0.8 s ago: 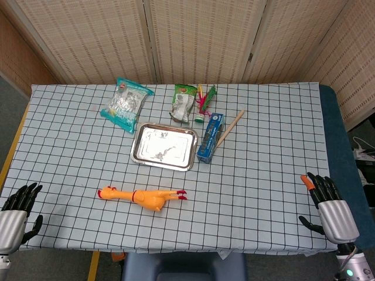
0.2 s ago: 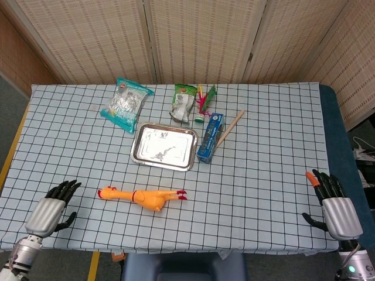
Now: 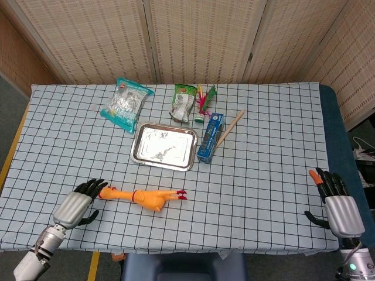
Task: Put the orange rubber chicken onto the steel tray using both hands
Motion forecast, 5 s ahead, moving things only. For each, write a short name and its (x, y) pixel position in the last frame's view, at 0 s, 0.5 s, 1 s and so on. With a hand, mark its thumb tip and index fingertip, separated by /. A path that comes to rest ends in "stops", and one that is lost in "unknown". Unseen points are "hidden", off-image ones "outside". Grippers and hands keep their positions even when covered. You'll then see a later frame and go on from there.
orange rubber chicken: (144, 197) (144, 197) (144, 201) (145, 190) (152, 190) (153, 184) (154, 182) stops
left robot hand: (97, 211)/(107, 183) (124, 213)/(137, 188) (132, 205)/(141, 193) (134, 196)/(140, 183) (142, 196)/(150, 182) (145, 188)/(152, 176) (146, 186)/(153, 173) stops
right robot hand: (305, 212)/(310, 170) (309, 210)/(314, 169) (311, 209)/(317, 168) (301, 211)/(305, 169) (238, 203)/(223, 160) (195, 202)/(178, 164) (182, 199)/(168, 164) (174, 192)/(165, 166) (173, 191)/(166, 170) (174, 196)/(162, 166) (173, 192)/(163, 165)

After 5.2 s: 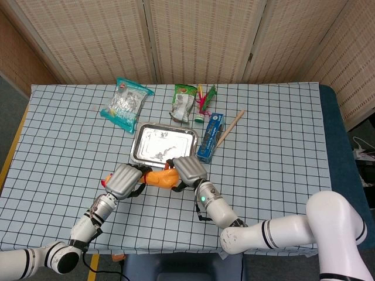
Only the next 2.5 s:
orange rubber chicken: (153, 179) (153, 181) (148, 168) (151, 153) (157, 155) (159, 156)
left robot hand: (145, 184)/(152, 171) (144, 183)/(152, 170) (140, 173)/(146, 160) (143, 158)/(148, 144) (152, 157)/(161, 134) (135, 162)/(144, 132)
right robot hand: (172, 188)/(165, 167) (173, 192)/(167, 171) (195, 184)/(181, 145) (228, 171)/(219, 129) (244, 164)/(238, 122) (271, 171)/(270, 127)

